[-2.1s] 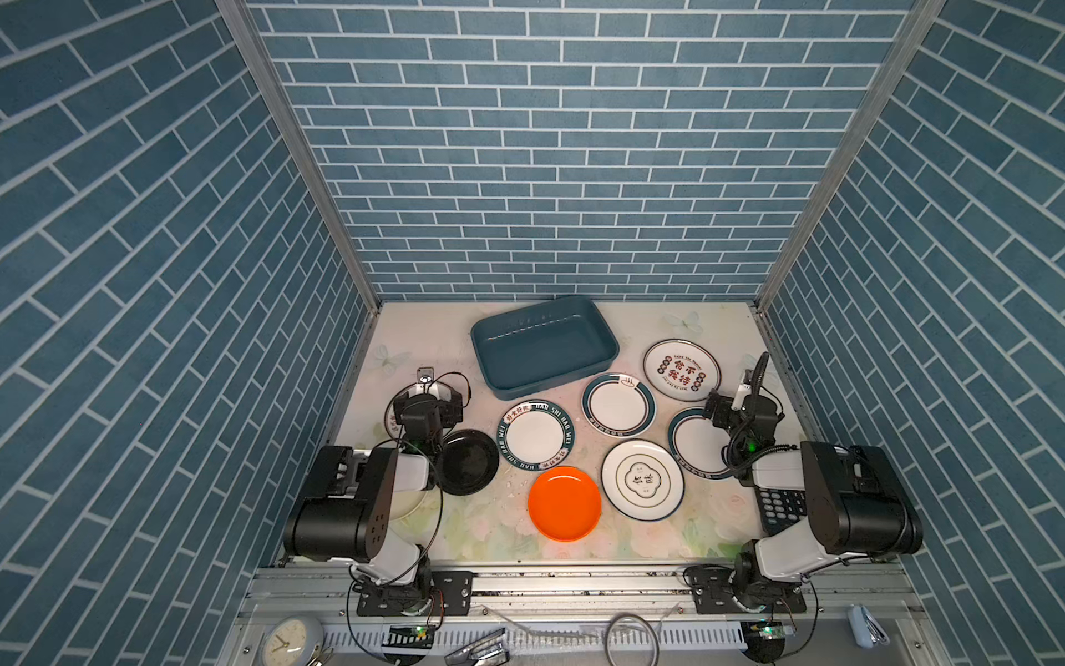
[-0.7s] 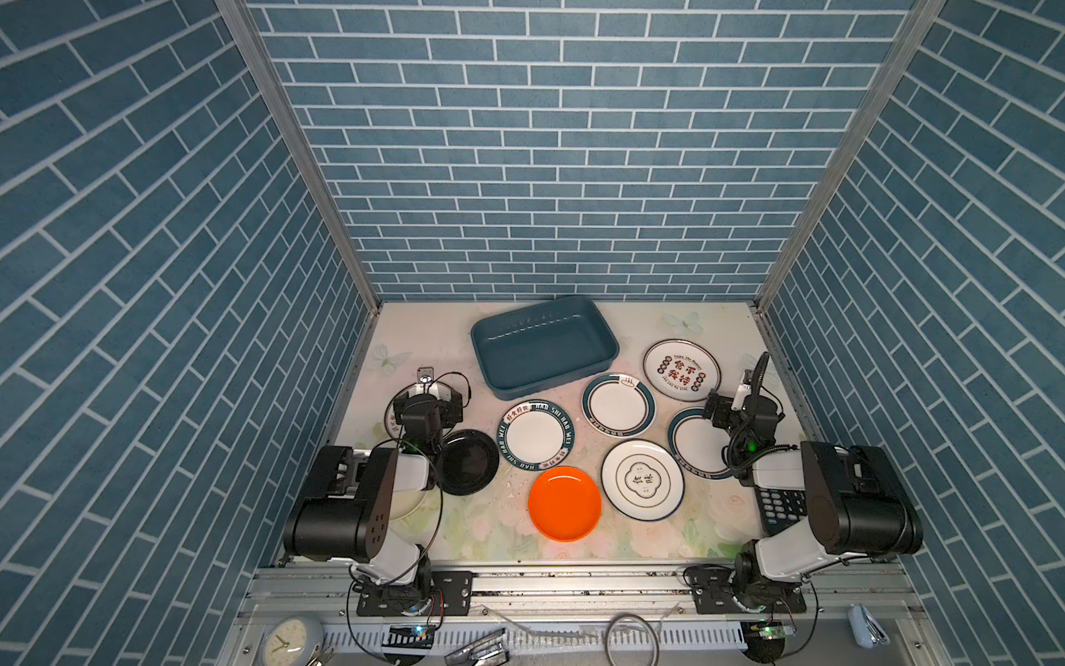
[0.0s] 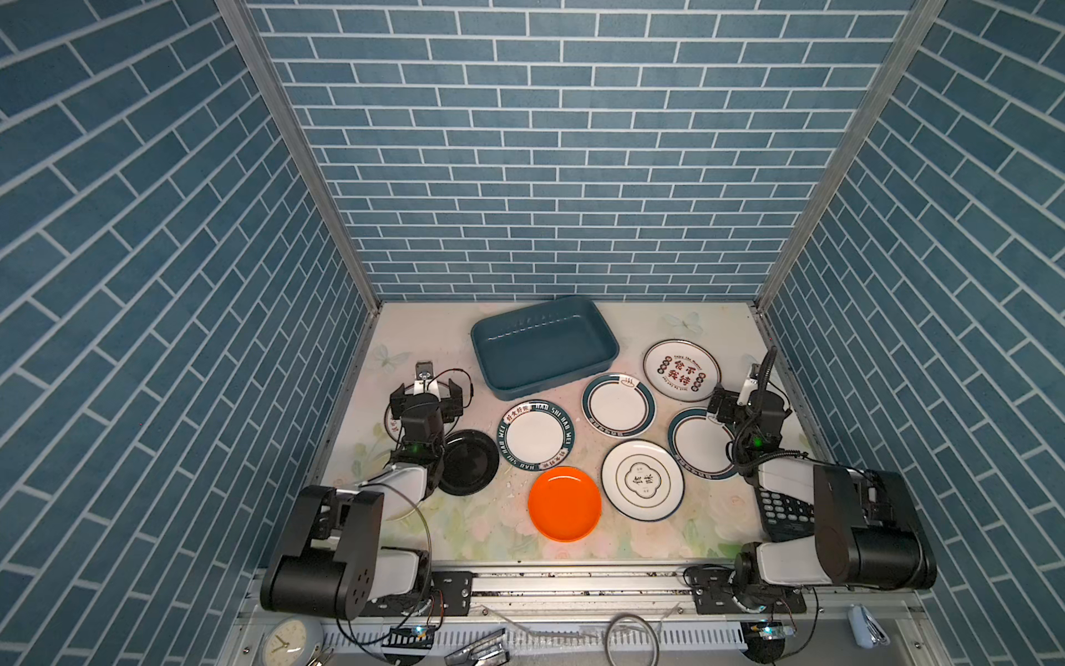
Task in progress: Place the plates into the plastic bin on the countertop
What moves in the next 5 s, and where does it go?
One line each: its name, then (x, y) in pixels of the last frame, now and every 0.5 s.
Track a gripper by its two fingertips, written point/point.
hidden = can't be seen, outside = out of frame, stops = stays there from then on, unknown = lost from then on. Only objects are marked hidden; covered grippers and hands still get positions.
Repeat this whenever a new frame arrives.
white plate with red characters: (682, 370) (682, 370) (682, 370) (682, 370) (682, 370) (687, 359) (691, 349) (696, 338) (640, 335) (586, 334) (567, 331)
robot's left gripper: (405, 385)/(449, 382) (393, 375)/(439, 362) (369, 400)/(417, 377) (399, 399)/(446, 384) (417, 395)/(462, 385) (419, 396)/(463, 385) (419, 399)/(464, 388) (437, 384)/(479, 373) (488, 375)/(528, 371) (482, 368)/(522, 363) (506, 366)/(535, 359)
robot's right gripper: (719, 385)/(761, 394) (726, 351)/(768, 364) (717, 374)/(754, 391) (716, 373)/(744, 393) (712, 370)/(729, 388) (708, 379)/(713, 386) (712, 376)/(713, 378) (732, 354)/(733, 355) (685, 344)/(686, 345) (624, 339)/(625, 340) (610, 331)/(611, 332)

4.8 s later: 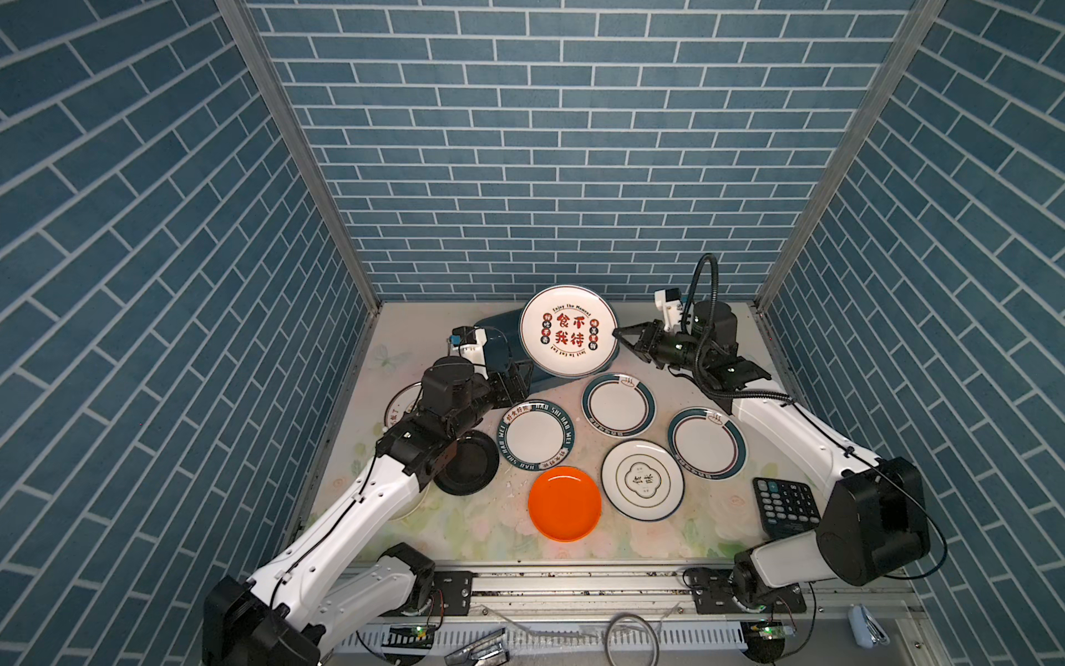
white plate with red characters: (569, 331) (562, 331) (557, 340) (556, 338) (541, 333) (525, 341) (513, 346) (521, 349) (526, 356) stops
robot's left gripper: (501, 369)/(532, 363) (501, 353)/(525, 344) (511, 343)/(525, 337) (522, 335)/(524, 334) (508, 329)/(510, 328) (490, 329)/(492, 328) (488, 336)/(490, 335) (484, 336)/(501, 332) (482, 325)/(518, 318) (479, 346)/(520, 340) (483, 372)/(520, 365)
robot's right gripper: (613, 332)/(614, 333) (606, 331)/(607, 332) (600, 341)/(601, 342) (599, 343)/(599, 344) (605, 337)/(619, 348) (645, 374)/(669, 381) (649, 402)/(675, 410) (657, 415)/(685, 424) (687, 418)/(715, 433) (714, 437)/(736, 461) (724, 459)/(740, 485)

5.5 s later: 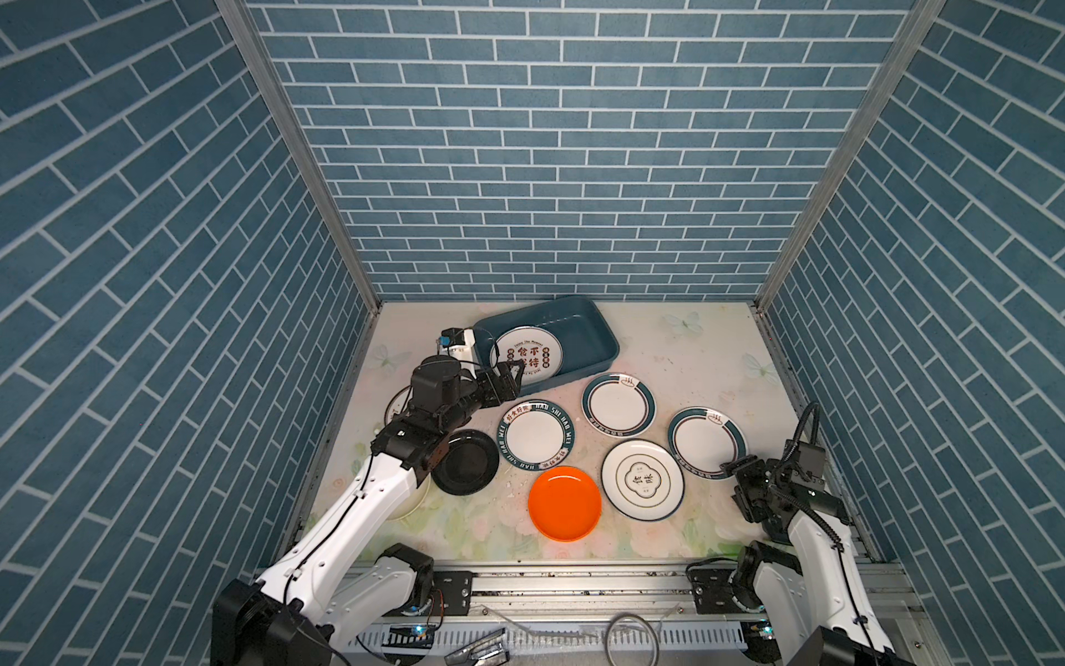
white plate with teal rim: (707, 443) (707, 443) (707, 443) (706, 442) (706, 440) (707, 438) (708, 437) (711, 432) (712, 423) (714, 396) (671, 393)
robot's left gripper: (487, 371)/(523, 364) (490, 374)/(525, 365) (492, 376)/(527, 367) (493, 378)/(527, 367) (493, 379)/(527, 368) (493, 382)/(527, 370) (492, 382)/(527, 370) (490, 384)/(526, 373) (496, 407)/(530, 397) (525, 408)/(558, 405) (519, 401)/(551, 403)
robot's right gripper: (723, 466)/(734, 495) (724, 461)/(731, 488) (726, 457)/(731, 481) (724, 455)/(730, 476) (727, 467)/(729, 474) (730, 466)/(731, 470) (732, 459)/(733, 461) (735, 458)/(736, 460) (738, 448)/(739, 451) (741, 423)/(742, 425) (702, 410)/(703, 411)

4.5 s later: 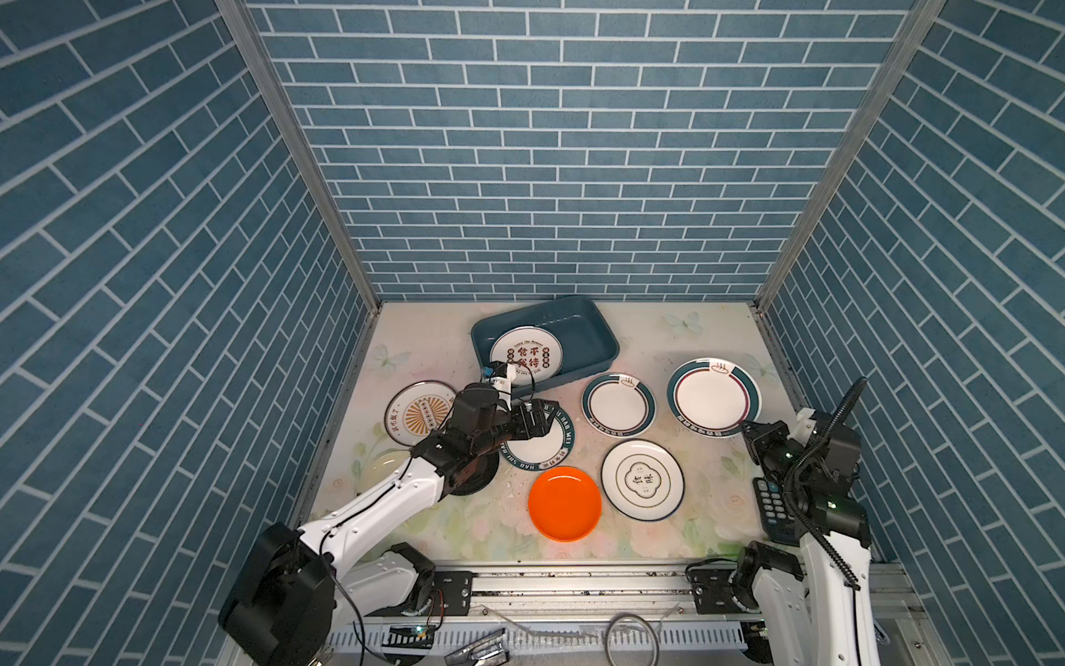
white plate with teal rim: (714, 396) (671, 393) (633, 384) (604, 378) (597, 379) (596, 383) (596, 383) (598, 381) (597, 383) (578, 371) (548, 359)
robot's left gripper: (525, 408)/(558, 405) (519, 401)/(551, 403) (538, 403)/(566, 406) (538, 407)/(567, 410) (543, 397)/(569, 397) (556, 390)/(566, 389) (559, 385)/(566, 384) (562, 381)/(564, 380) (566, 380)/(568, 379) (550, 367)/(552, 367) (506, 356)/(508, 355)
robot's right gripper: (741, 423)/(742, 425) (702, 410)/(703, 411) (658, 397)/(659, 398) (635, 387)/(637, 388) (630, 389)/(631, 390) (630, 396)/(631, 397) (629, 394)/(630, 395) (628, 392)/(629, 393) (620, 392)/(635, 402) (634, 395)/(654, 406) (638, 400)/(659, 411)

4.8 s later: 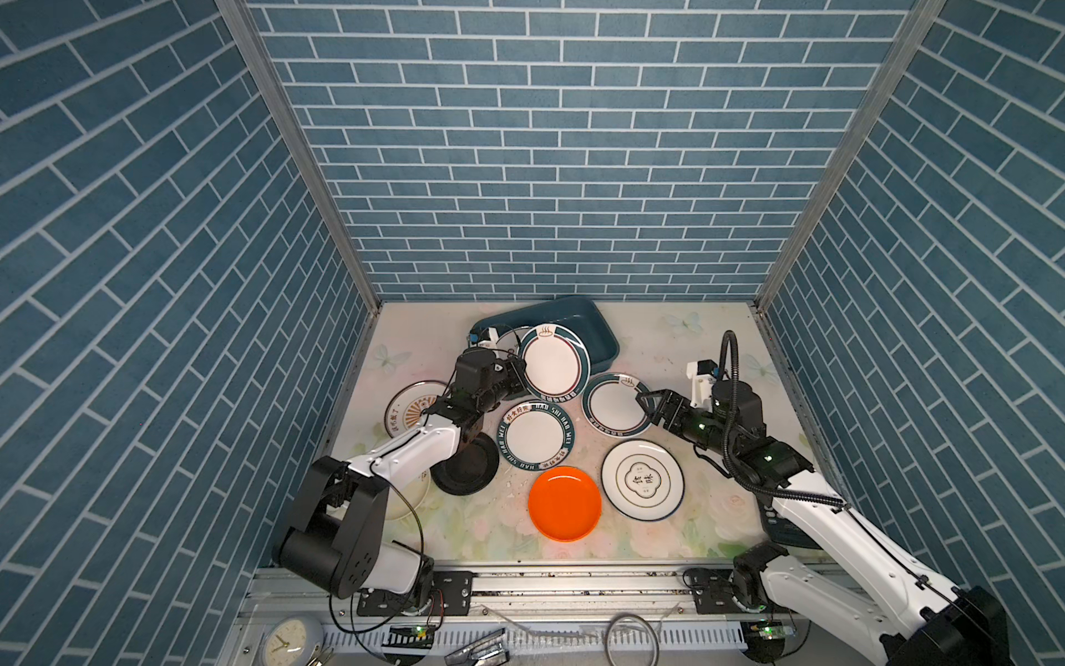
white plate with teal rim: (553, 361) (540, 355) (528, 348) (521, 346) (523, 351) stops
robot's left gripper: (523, 362)/(525, 362) (492, 337)/(494, 336) (495, 341)/(497, 340) (498, 340)/(502, 338) (490, 344)/(512, 335) (482, 334)/(516, 321) (486, 351)/(520, 338) (486, 375)/(519, 362) stops
robot's right gripper: (637, 397)/(658, 408) (639, 404)/(660, 415) (644, 410)/(666, 420) (647, 413)/(669, 423) (650, 415)/(673, 426) (656, 427)/(681, 440) (661, 419)/(684, 435) (649, 411)/(668, 425) (643, 407)/(660, 420) (642, 410)/(654, 419) (646, 411)/(650, 414)

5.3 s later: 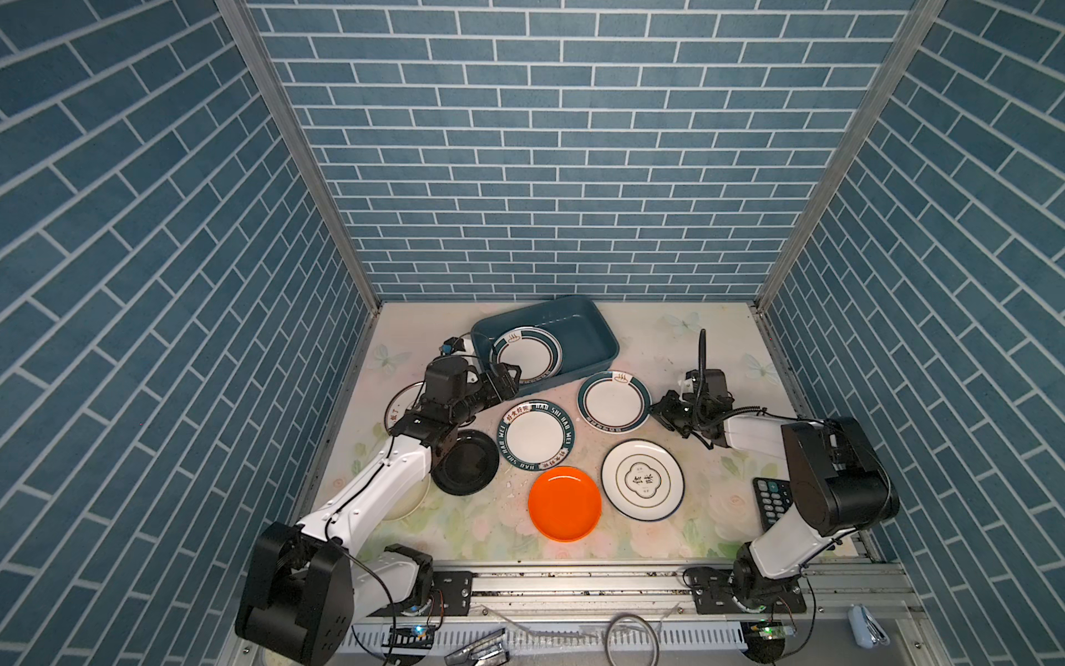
white plate with teal rim: (614, 401) (617, 400) (621, 397) (627, 390) (628, 384) (618, 382) (606, 383) (601, 383) (597, 387) (591, 383) (571, 370)
robot's left gripper: (488, 383)/(519, 369) (488, 385)/(519, 370) (490, 387)/(521, 372) (493, 390)/(524, 374) (498, 390)/(527, 375) (515, 392)/(544, 378) (547, 386)/(565, 377) (563, 381)/(567, 378) (564, 383)/(565, 382) (556, 377)/(558, 376) (536, 365)/(538, 365)
robot's right gripper: (648, 409)/(649, 410) (651, 407)/(652, 408) (656, 401)/(657, 402) (666, 395)/(667, 396) (665, 393)/(666, 394) (651, 397)/(652, 398) (643, 393)/(644, 394) (638, 392)/(639, 393) (634, 386)/(640, 397) (632, 384)/(645, 406) (643, 389)/(663, 409)

